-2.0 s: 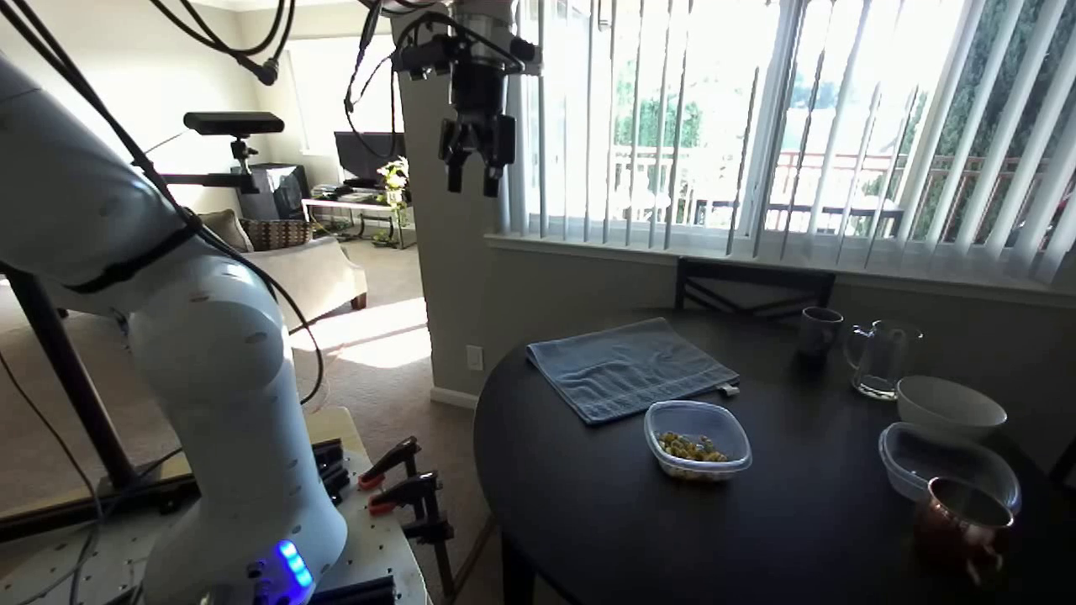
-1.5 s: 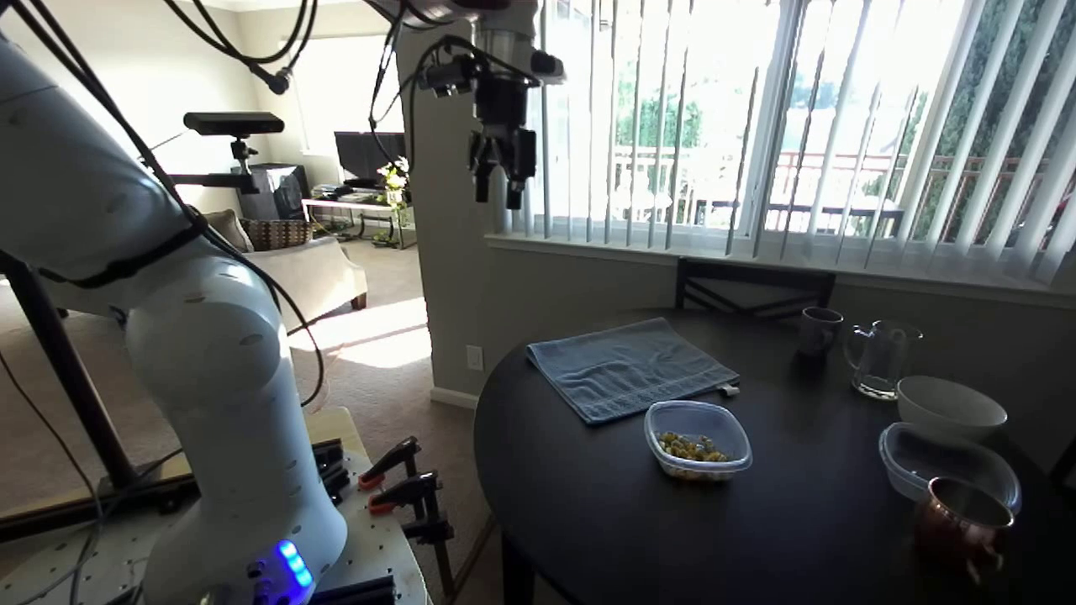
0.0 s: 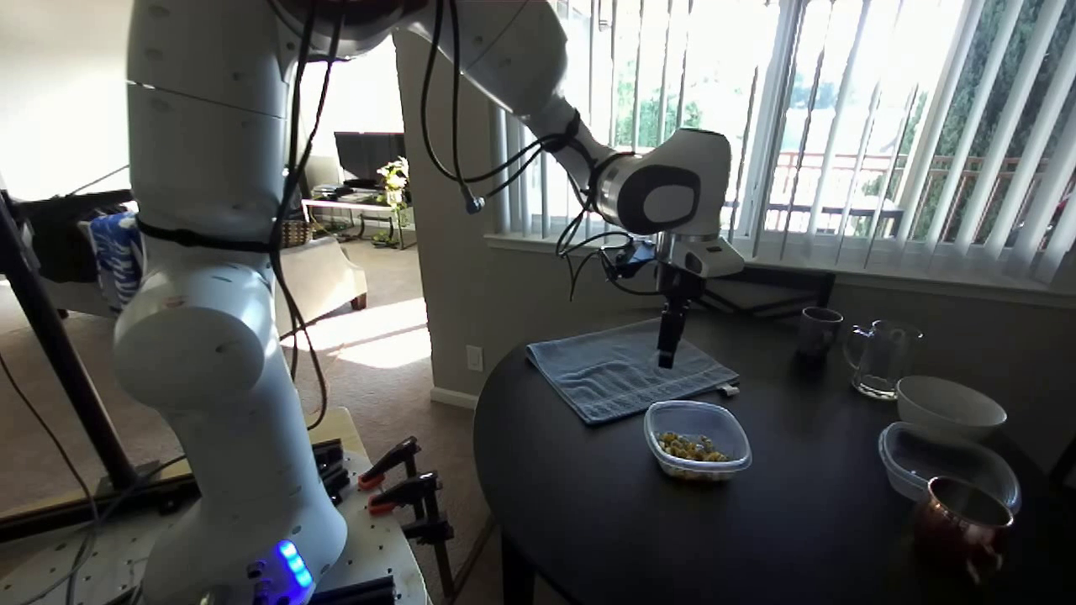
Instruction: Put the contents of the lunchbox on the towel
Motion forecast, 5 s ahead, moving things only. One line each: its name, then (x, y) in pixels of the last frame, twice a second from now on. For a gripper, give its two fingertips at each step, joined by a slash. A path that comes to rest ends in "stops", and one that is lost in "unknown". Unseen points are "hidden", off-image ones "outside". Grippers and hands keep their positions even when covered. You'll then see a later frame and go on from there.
gripper: (665, 367)/(674, 342) (665, 367)/(674, 342) (663, 367)/(672, 342) (696, 426)/(699, 397) (768, 485)/(748, 453) (796, 496)/(765, 457) (750, 501)/(719, 461) (705, 475)/(677, 441) (717, 490)/(694, 456) (721, 488)/(710, 467) (734, 481)/(732, 475)

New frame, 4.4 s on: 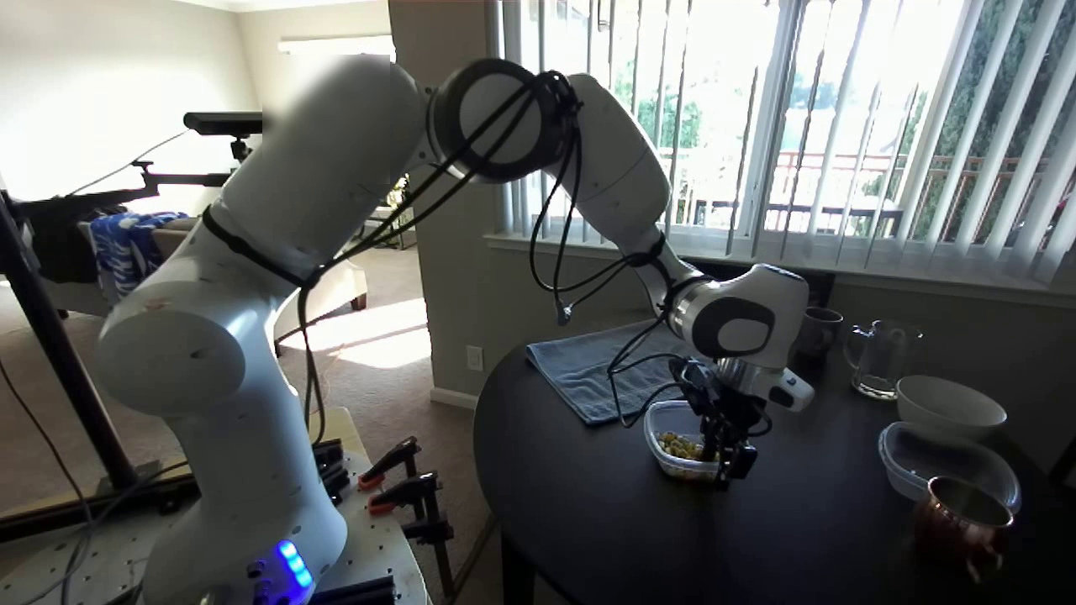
clear plastic lunchbox: (696, 440) (705, 443) (693, 412) (676, 377) (682, 350) (700, 329) (713, 314) (722, 306) (719, 309) (715, 313) (711, 316)
pile of small gold pieces: (691, 454) (699, 455) (690, 422) (675, 386) (681, 358) (700, 339) (711, 326) (719, 320) (702, 335) (683, 353) (664, 370)
gripper: (719, 490)/(706, 465) (733, 484)/(729, 476) (730, 443)/(728, 439) (695, 371)/(694, 369) (705, 347)/(703, 346) (717, 323)/(714, 322) (726, 302)/(724, 302) (731, 288)/(729, 289) (718, 309)/(716, 309) (710, 304)/(708, 304) (710, 300)/(709, 301)

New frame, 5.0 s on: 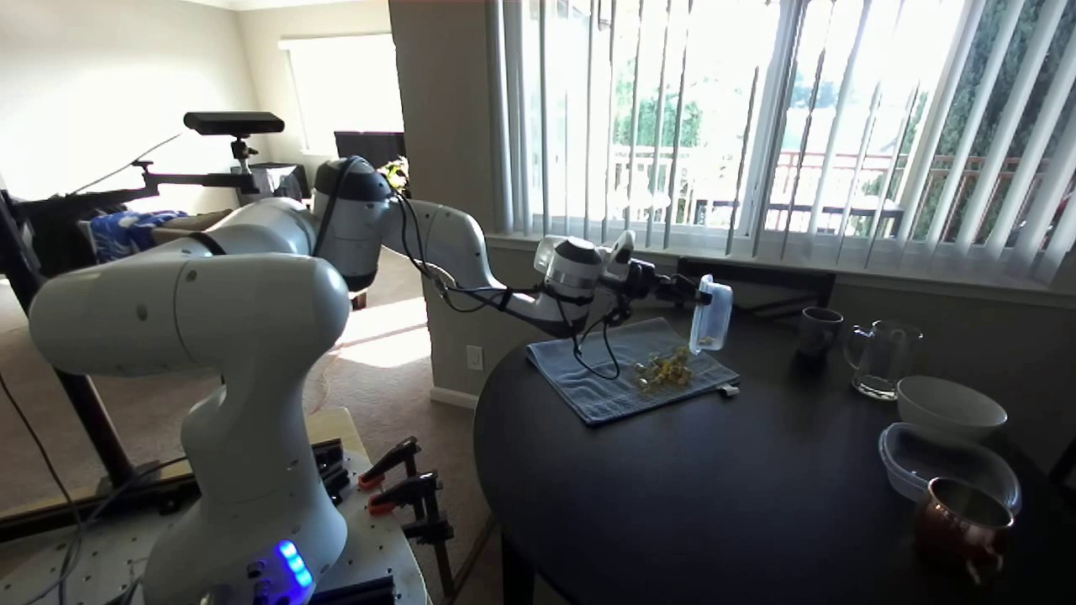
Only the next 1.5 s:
clear plastic lunchbox: (711, 316) (715, 298) (720, 280) (723, 266)
gripper: (710, 300)/(709, 301) (710, 301)/(708, 301) (715, 242)/(714, 243) (714, 252)/(714, 252)

